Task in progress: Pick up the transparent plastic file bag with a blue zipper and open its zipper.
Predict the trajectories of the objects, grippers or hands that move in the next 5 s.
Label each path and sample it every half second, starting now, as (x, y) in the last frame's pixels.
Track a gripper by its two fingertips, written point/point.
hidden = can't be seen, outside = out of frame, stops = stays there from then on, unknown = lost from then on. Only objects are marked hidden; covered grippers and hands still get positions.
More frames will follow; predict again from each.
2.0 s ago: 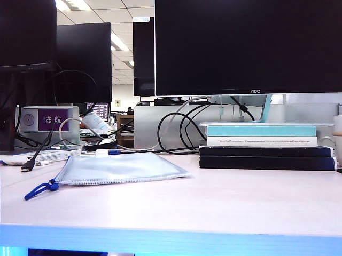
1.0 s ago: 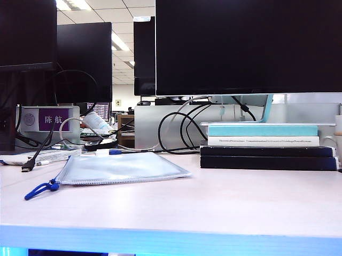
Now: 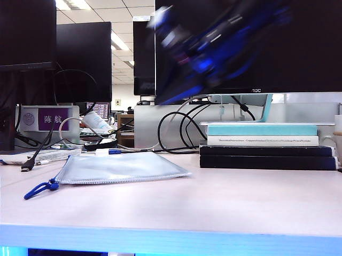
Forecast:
transparent file bag with blue zipper: (121, 167) (121, 167) (124, 164) (130, 156) (136, 148) (138, 131) (141, 119) (144, 118) (143, 117) (130, 128) (148, 111)
robot's left gripper: outside outside outside outside outside (28, 103)/(50, 100) (86, 91)/(111, 86) (108, 89)/(123, 77) (118, 75)/(118, 75) (115, 68)/(116, 67) (120, 32)/(122, 30)
robot's right gripper: (156, 96)/(159, 98) (70, 164)/(88, 147) (59, 191)/(76, 171) (81, 181)/(82, 179) (105, 124)/(106, 123) (97, 75)/(98, 74) (102, 47)/(104, 46) (116, 50)/(117, 49) (112, 49)/(113, 48) (123, 52)/(135, 46) (116, 34)/(134, 34)

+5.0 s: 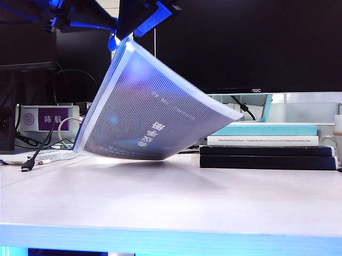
transparent file bag with blue zipper: (150, 109) (143, 109) (151, 106) (196, 84) (227, 136) (249, 184) stops
robot's left gripper: (121, 31)/(122, 30) (125, 21)/(126, 20) (120, 30)/(121, 29) (79, 93)/(81, 93) (82, 102)/(104, 100) (87, 91)/(108, 86) (16, 26)/(33, 14) outside outside outside outside
robot's right gripper: (116, 34)/(133, 33) (117, 36)/(133, 36) (132, 41)/(133, 41) outside (250, 76)/(251, 76) (295, 90)/(316, 75) outside outside outside outside outside

